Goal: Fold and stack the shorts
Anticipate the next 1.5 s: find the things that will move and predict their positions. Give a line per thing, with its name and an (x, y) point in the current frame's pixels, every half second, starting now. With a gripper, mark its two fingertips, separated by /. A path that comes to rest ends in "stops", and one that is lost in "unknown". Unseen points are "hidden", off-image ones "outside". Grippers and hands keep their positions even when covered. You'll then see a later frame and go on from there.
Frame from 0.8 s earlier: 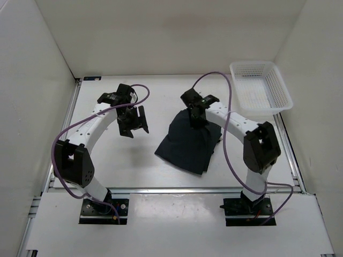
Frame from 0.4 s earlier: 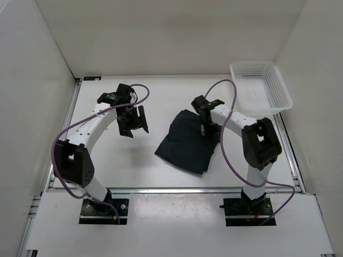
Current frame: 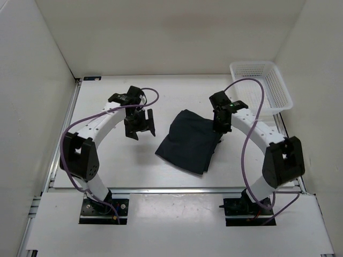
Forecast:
dark folded shorts: (189, 142) (189, 142) (177, 134) (174, 132)
robot's left gripper: (139, 139)/(155, 135) (157, 153)/(160, 153) (154, 157)/(154, 157) (138, 139)/(156, 135)
robot's right gripper: (219, 133)/(219, 133) (207, 145)/(218, 149) (198, 128)/(199, 128) (209, 108)/(227, 113)

